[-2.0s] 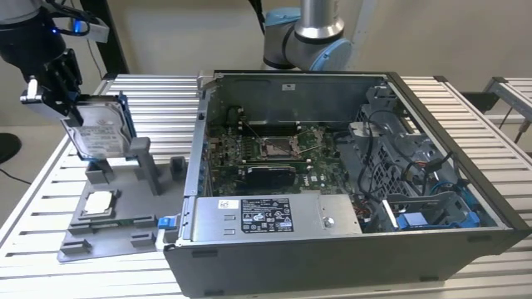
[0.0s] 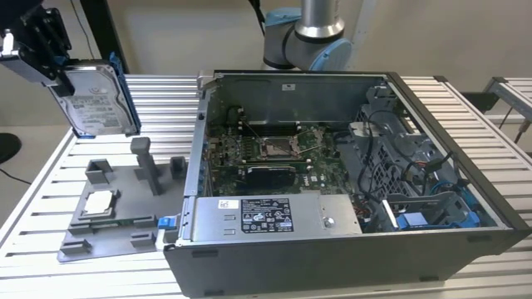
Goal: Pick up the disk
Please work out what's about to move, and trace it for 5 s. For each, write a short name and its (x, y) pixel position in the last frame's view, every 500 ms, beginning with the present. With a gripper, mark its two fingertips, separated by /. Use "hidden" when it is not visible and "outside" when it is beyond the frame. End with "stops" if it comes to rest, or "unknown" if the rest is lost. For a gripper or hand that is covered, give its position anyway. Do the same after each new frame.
hard disk in blue caddy: (94, 99) (90, 89) (86, 79) (82, 70) (79, 61) (77, 56) (77, 55) (76, 53) (75, 51) (74, 49) (73, 47)
gripper: (71, 89)/(71, 89) (64, 76)/(64, 76) (58, 64)/(58, 64) (52, 52)/(52, 52) (49, 46)/(49, 46) (48, 43)/(48, 43) (47, 42)/(47, 42) (47, 40)/(47, 40) (46, 39)/(46, 39) (43, 34)/(43, 34) (42, 32)/(42, 32)

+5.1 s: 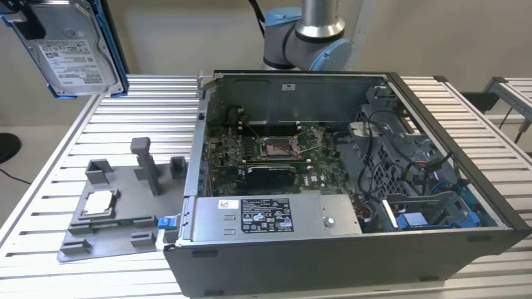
hard disk in blue caddy: (72, 47) (72, 47) (71, 46) (70, 43) (75, 41) (82, 41) (90, 41) (98, 41) (110, 41) (124, 41) (139, 41)
gripper: (42, 32)/(42, 32) (42, 32)/(42, 32) (42, 32)/(42, 32) (39, 27)/(39, 27) (40, 27)/(40, 27) (46, 27)/(46, 27) (57, 27)/(57, 27) (70, 27)/(70, 27) (83, 27)/(83, 27) (99, 27)/(99, 27) (116, 27)/(116, 27)

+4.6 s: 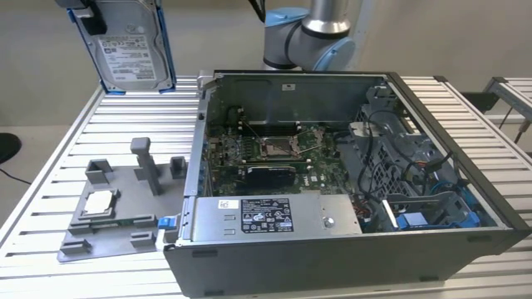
hard disk in blue caddy: (127, 41) (142, 41) (158, 41) (174, 41) (190, 41) (205, 41) (225, 42) (241, 44) (249, 47) (256, 51) (263, 55)
gripper: (103, 27)/(103, 27) (119, 27)/(119, 27) (137, 27)/(137, 27) (154, 27)/(154, 27) (171, 27)/(171, 27) (188, 28)/(188, 28) (205, 28)/(205, 28) (225, 29)/(225, 29) (233, 33)/(233, 33) (239, 37)/(239, 37) (246, 41)/(246, 41)

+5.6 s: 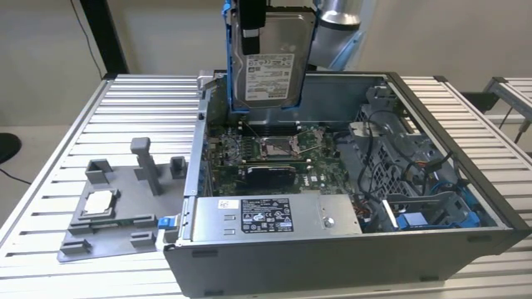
hard disk in blue caddy: (271, 60) (275, 65) (278, 71) (282, 77) (285, 82) (289, 87) (293, 92) (297, 97) (301, 102) (309, 107) (318, 111)
gripper: (254, 46)/(254, 46) (260, 51)/(260, 51) (264, 56)/(264, 56) (266, 62)/(266, 62) (267, 67)/(267, 67) (268, 73)/(268, 73) (271, 77)/(271, 77) (275, 82)/(275, 82) (280, 87)/(280, 87) (288, 92)/(288, 92) (297, 96)/(297, 96)

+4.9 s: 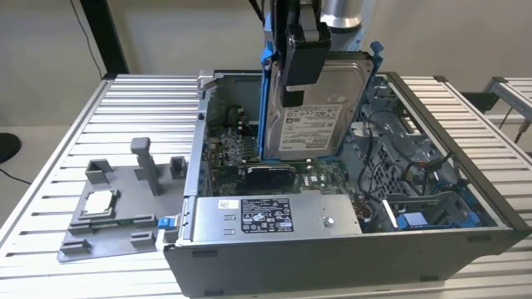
hard disk in blue caddy: (316, 110) (327, 114) (340, 117) (355, 118) (370, 119) (383, 121) (396, 122) (408, 125) (417, 130) (426, 134) (435, 139)
gripper: (295, 95)/(295, 95) (306, 99)/(306, 99) (319, 101)/(319, 101) (336, 102)/(336, 102) (352, 104)/(352, 104) (365, 105)/(365, 105) (377, 106)/(377, 106) (389, 109)/(389, 109) (399, 113)/(399, 113) (409, 119)/(409, 119) (418, 124)/(418, 124)

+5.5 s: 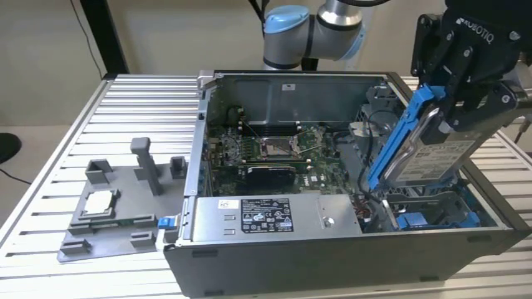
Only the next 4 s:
hard disk in blue caddy: (444, 144) (455, 149) (464, 154) (470, 157) (475, 159) (474, 160) (474, 161) (473, 164) (472, 166)
gripper: (428, 129)/(428, 129) (439, 135)/(439, 135) (449, 141)/(449, 141) (459, 144)/(459, 144) (461, 145)/(461, 145) (460, 145)/(460, 145) (460, 148)/(460, 148) stops

